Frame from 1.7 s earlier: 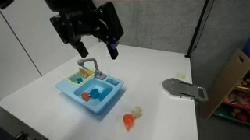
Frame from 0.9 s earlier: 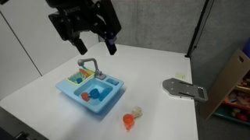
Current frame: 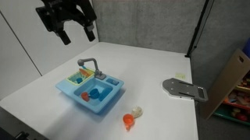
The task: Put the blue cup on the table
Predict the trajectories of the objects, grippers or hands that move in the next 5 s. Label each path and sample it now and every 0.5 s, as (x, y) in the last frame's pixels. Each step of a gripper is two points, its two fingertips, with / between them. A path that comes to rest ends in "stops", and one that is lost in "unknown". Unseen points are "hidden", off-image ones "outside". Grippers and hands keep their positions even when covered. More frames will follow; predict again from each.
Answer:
gripper: (92, 41)/(70, 44) (92, 53)/(73, 53) (98, 70)/(80, 69) (101, 78)/(84, 77) (101, 79)/(85, 78) (100, 85)/(84, 83) (100, 86)/(84, 84) (101, 83)/(86, 82) (102, 83)/(88, 82) (106, 84)/(93, 82) (107, 85)/(94, 84)

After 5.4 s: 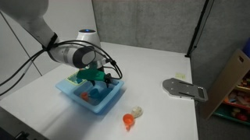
blue cup: (94, 94) (94, 94) (94, 94) (94, 94) (94, 94) (95, 93) (97, 91) (99, 90) (104, 93) (110, 99) (112, 103)
gripper: (107, 87)/(95, 85) (108, 90)/(95, 88) (108, 93)/(96, 91) (107, 95)/(94, 93) (103, 96)/(96, 95) (101, 95)/(100, 95) (102, 91)/(101, 91) (104, 91)/(104, 90) (111, 94)/(110, 94) (117, 101)/(116, 101) (119, 109)/(119, 109)

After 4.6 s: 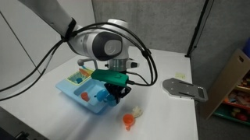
blue cup: (111, 101) (113, 104) (115, 107) (117, 108) (121, 111) (120, 115) (117, 117) (114, 120) (112, 121) stops
gripper: (118, 103)/(117, 103) (119, 109)/(119, 109) (119, 109)/(119, 108) (124, 111)/(123, 110) (128, 114)/(127, 114) (126, 118)/(126, 117) (124, 120)/(123, 120) (120, 122)/(119, 122) (118, 124)/(117, 123) (120, 125)/(115, 123) (128, 126)/(114, 119)

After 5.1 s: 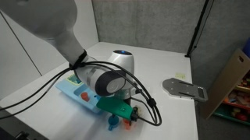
gripper: (130, 125)/(115, 118) (132, 120)/(116, 112) (131, 114)/(115, 105) (127, 105)/(110, 99) (121, 100)/(102, 95) (113, 98)/(92, 93) (101, 100)/(78, 96) (86, 99)/(62, 94) (81, 96)/(57, 90) (81, 96)/(57, 91) (78, 90)/(54, 84)

